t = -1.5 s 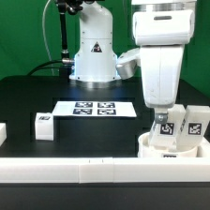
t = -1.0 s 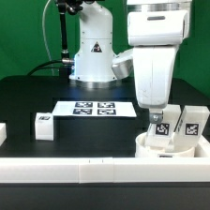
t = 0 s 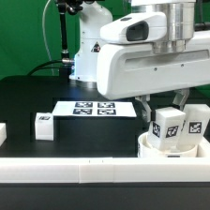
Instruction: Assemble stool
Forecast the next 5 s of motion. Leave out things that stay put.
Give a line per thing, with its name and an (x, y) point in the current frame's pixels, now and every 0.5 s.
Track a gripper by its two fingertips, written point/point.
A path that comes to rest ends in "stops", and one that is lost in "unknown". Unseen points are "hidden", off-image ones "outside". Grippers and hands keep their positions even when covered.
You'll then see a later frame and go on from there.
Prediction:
white tagged stool leg: (166, 131) (178, 131) (189, 132) (187, 132) (186, 132) stops
white tagged stool leg: (193, 127) (179, 125) (164, 122) stops
gripper: (154, 120)/(173, 116) (167, 119)/(189, 118) (182, 118)/(204, 119) (187, 116)/(205, 120) (182, 110)/outside (178, 105)/outside (177, 107)/outside (183, 108)/outside (186, 113)/outside (189, 115)/(196, 105) (190, 116)/(184, 105)

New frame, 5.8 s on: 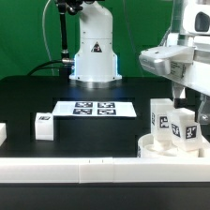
white tagged stool leg: (185, 132) (186, 133) (186, 133) (188, 132) (189, 132) (190, 132) (190, 132) (192, 133) (194, 133) (196, 133) (193, 133)
white tagged stool leg: (163, 122) (166, 122) (167, 122) (168, 122) (167, 122) (167, 122) (167, 122) (167, 122) (166, 121) (166, 119) (166, 118)
gripper: (201, 121)/(181, 110) (193, 119)/(184, 113) (188, 119)/(188, 113) (185, 117)/(196, 114) (184, 116)/(202, 115) (182, 115)/(203, 116) (182, 114)/(203, 117) (187, 113)/(204, 117) (195, 112)/(207, 117) (199, 112)/(203, 118) (203, 112)/(200, 118)

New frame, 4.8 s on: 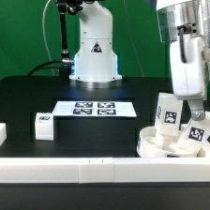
white tagged stool leg: (196, 134) (190, 131) (188, 130) stops
white tagged stool leg: (168, 117) (162, 119) (159, 119) stops
round white stool seat: (167, 145) (164, 147) stops
gripper: (202, 112)/(200, 118) (206, 112)/(202, 119) (181, 91)/(181, 96) (178, 89)/(178, 94) (158, 91)/(163, 95) (148, 93)/(157, 96) (138, 96)/(169, 98) (128, 99)/(168, 99) (117, 106)/(158, 103) (81, 114)/(120, 113) (71, 116)/(110, 115)

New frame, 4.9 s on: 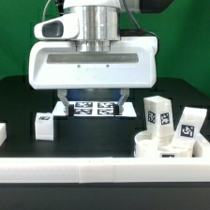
white tagged stool leg: (45, 126) (45, 126) (45, 126) (45, 126) (45, 126) (45, 126) (45, 126) (45, 126) (45, 126) (53, 121) (66, 113)
gripper: (74, 116)/(113, 115) (44, 119)/(81, 119) (44, 120)/(80, 119) (34, 118)/(68, 118) (26, 119)/(60, 120) (28, 117)/(60, 118) (28, 120)/(60, 121) (29, 126)/(60, 127) (32, 124)/(62, 125) (38, 125)/(53, 126) (52, 113)/(68, 114)

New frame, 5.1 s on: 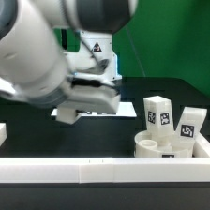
white tagged stool leg: (69, 111) (82, 108) (94, 105) (104, 104) (119, 106) (137, 108) (150, 109) (156, 110) (158, 112) (154, 115) (156, 116)
gripper: (59, 108)/(76, 110) (74, 108)/(91, 110) (86, 102)/(104, 104) (91, 103)/(110, 105) (120, 94)/(140, 94) (125, 97)/(146, 98) (139, 100)/(159, 101) (152, 100)/(171, 102) (150, 105)/(168, 107) (145, 107)/(163, 109) (147, 108)/(165, 110)

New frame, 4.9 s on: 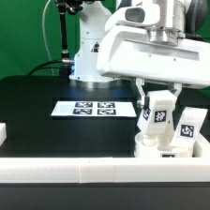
white tagged stool leg: (188, 130) (185, 130) (182, 130) stops
white tagged stool leg: (156, 116) (153, 119) (149, 121) stops
round white stool seat: (164, 148) (162, 147) (159, 147) stops
gripper: (148, 108)/(166, 109) (142, 112)/(159, 114) (141, 115)/(158, 117) (133, 105)/(166, 109) (127, 89)/(163, 93) (121, 88)/(157, 91) (127, 88)/(163, 88) (126, 93)/(154, 91) (135, 98)/(144, 92) (148, 101)/(145, 93) (158, 106)/(143, 95)

